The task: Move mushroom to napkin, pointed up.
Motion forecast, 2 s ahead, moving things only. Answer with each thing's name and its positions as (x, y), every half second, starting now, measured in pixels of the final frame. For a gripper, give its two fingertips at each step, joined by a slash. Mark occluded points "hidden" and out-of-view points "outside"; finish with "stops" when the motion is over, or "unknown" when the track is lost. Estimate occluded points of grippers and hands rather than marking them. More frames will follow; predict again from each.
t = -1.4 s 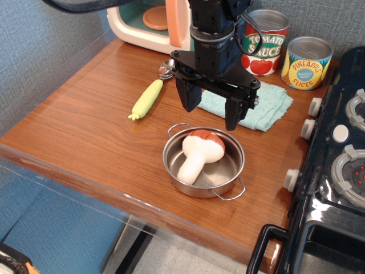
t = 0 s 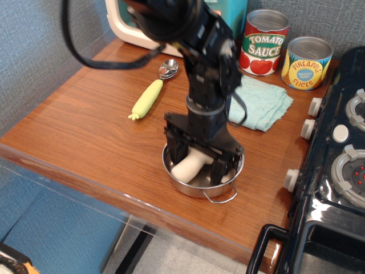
white toy mushroom with red-brown cap: (204, 158) (216, 146) (246, 87) (241, 74) (239, 74)
black robot gripper: (176, 163)/(214, 184) (195, 156)/(217, 168) (223, 98)/(243, 106) (220, 86)/(238, 93) (217, 86)/(238, 94)

